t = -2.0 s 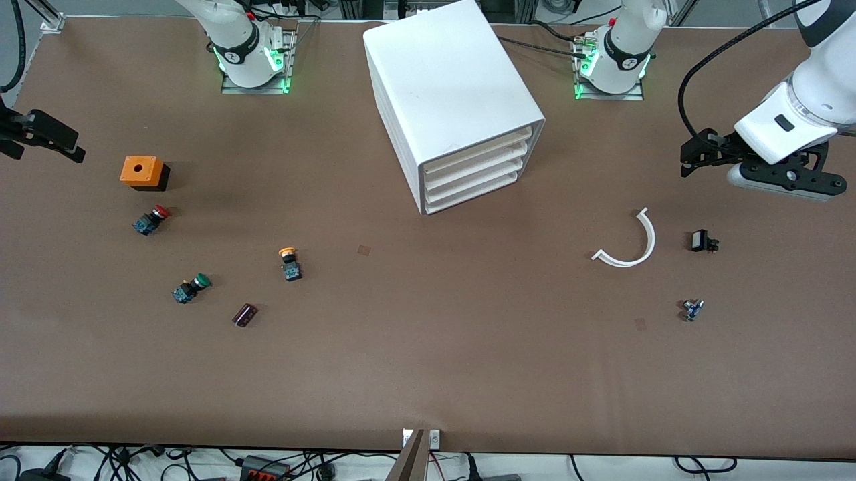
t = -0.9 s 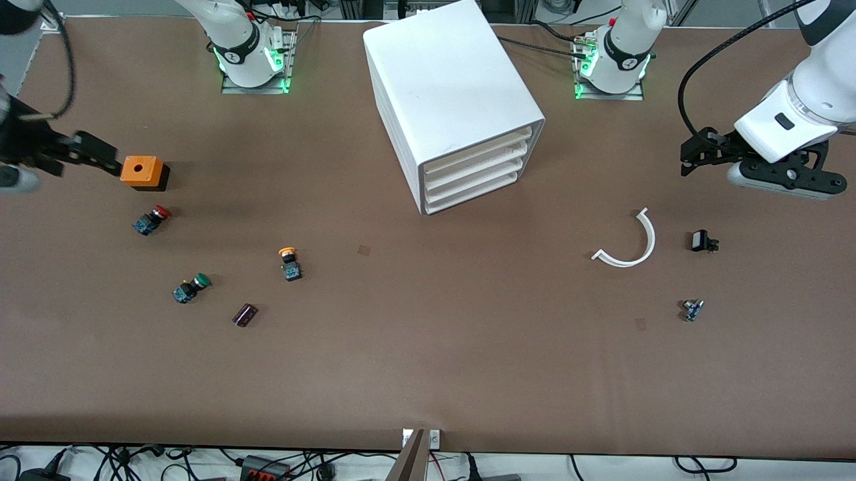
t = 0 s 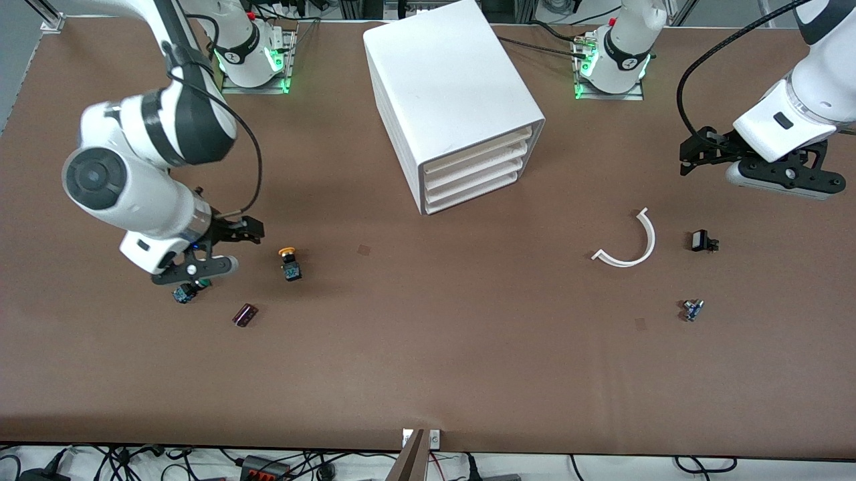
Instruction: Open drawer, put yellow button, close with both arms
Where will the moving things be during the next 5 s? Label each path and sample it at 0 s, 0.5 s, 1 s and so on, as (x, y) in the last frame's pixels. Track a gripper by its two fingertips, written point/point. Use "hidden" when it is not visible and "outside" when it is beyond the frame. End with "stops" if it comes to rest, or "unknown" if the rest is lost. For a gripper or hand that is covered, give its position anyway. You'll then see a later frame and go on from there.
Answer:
white drawer: (461, 102) (461, 102) (461, 102) (461, 102) (461, 102) (461, 102) (461, 102) (461, 102) (461, 102) (462, 104) (471, 126)
robot's left gripper: (683, 171)/(736, 182) (682, 171)/(736, 181) (657, 156)/(705, 169) (576, 139)/(607, 156) (515, 166)/(531, 186) (491, 163)/(501, 182) (496, 148)/(502, 170) (493, 138)/(495, 156) (489, 138)/(490, 155) (485, 144)/(485, 148) (484, 150)/(484, 154)
robot's right gripper: (212, 249)/(256, 241) (242, 255)/(281, 246) (259, 259)/(296, 250) (261, 265)/(297, 257) (266, 270)/(301, 262) (272, 270)/(304, 262) (281, 267)/(301, 262) (278, 275)/(294, 270) (260, 276)/(279, 270) (301, 264)/(320, 256) (335, 250)/(355, 240)

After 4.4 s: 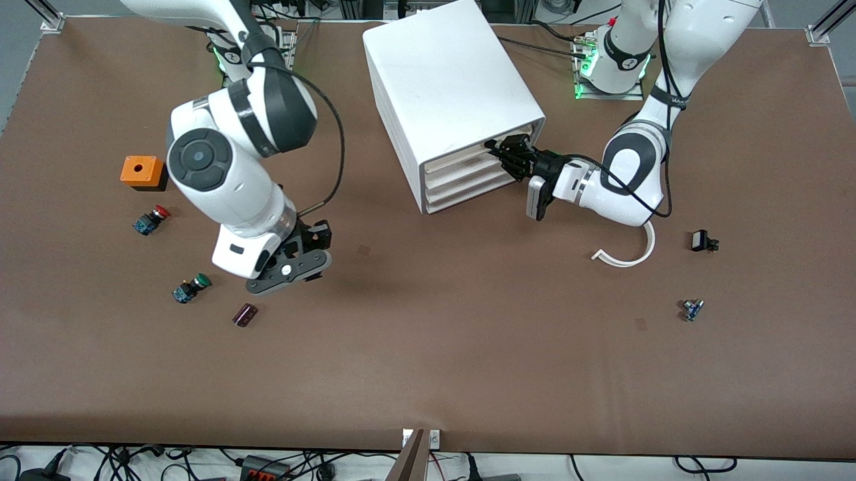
yellow push button: hidden hidden hidden (445, 198) (474, 193) (490, 190) (488, 189) stops
white drawer: (461, 102) (470, 123) (478, 145) (487, 167) stops
robot's left gripper: (485, 144)/(485, 148) (484, 148)/(484, 152) (493, 178)/(493, 182) (513, 206)/(514, 210) (520, 209)/(524, 223) (549, 204)/(570, 220) (581, 212)/(616, 218) (596, 221)/(634, 221) (595, 221)/(633, 220) (591, 220)/(630, 219) (593, 231)/(631, 230)
robot's right gripper: (297, 266)/(316, 258) (331, 252)/(351, 242) (375, 226)/(396, 216) (435, 201)/(455, 193) (479, 188)/(499, 182) (479, 197)/(497, 192) (473, 189)/(491, 183) (470, 186)/(496, 178) (432, 177)/(477, 168) (306, 210)/(358, 209) (169, 243)/(223, 246)

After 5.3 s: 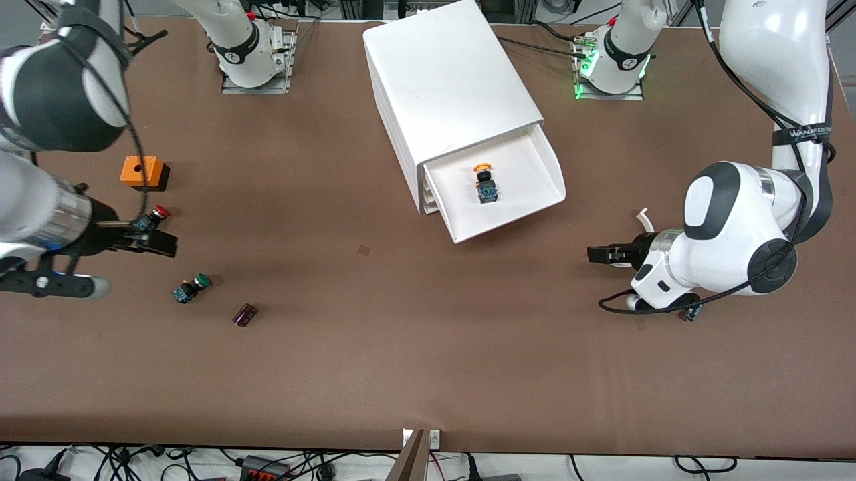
yellow push button: (486, 183) (486, 183) (486, 183) (483, 180) (473, 161) hidden hidden hidden hidden hidden hidden
white drawer: (490, 172) (490, 172) (490, 172) (487, 169) (477, 149) (465, 114) (462, 105) stops
robot's left gripper: (589, 252)/(626, 248) (558, 268)/(595, 257) (519, 261)/(556, 249) (492, 242)/(528, 229) (476, 210)/(513, 201) (456, 183)/(492, 174) (449, 171)/(485, 163) (456, 178)/(494, 170) (524, 225)/(567, 215) (622, 225)/(673, 224) (670, 202)/(722, 209)
robot's right gripper: (115, 244)/(168, 251) (20, 204)/(73, 212) outside/(51, 195) (15, 172)/(72, 174) (28, 166)/(84, 168) (32, 168)/(87, 170) (35, 170)/(89, 172) (35, 170)/(89, 172) (35, 170)/(89, 172) (41, 171)/(96, 171) (48, 172)/(103, 171)

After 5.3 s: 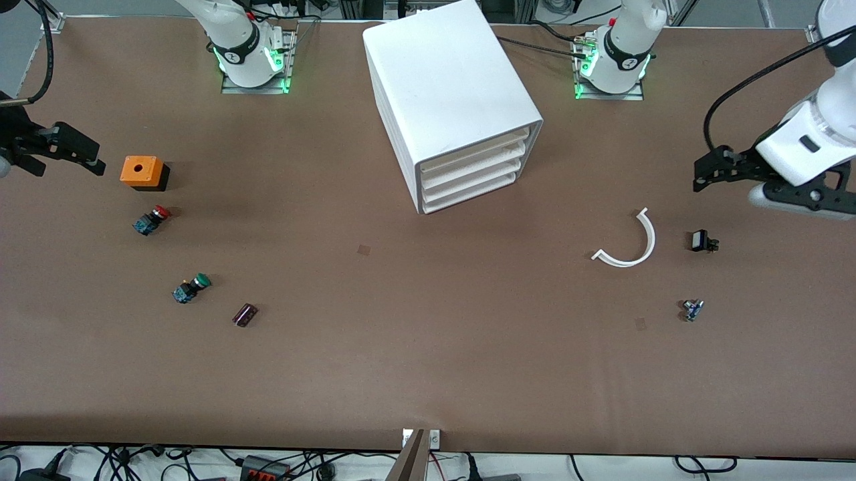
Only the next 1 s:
robot's left gripper: (694, 188)/(748, 197) (694, 166)/(748, 176) (696, 176)/(750, 185)

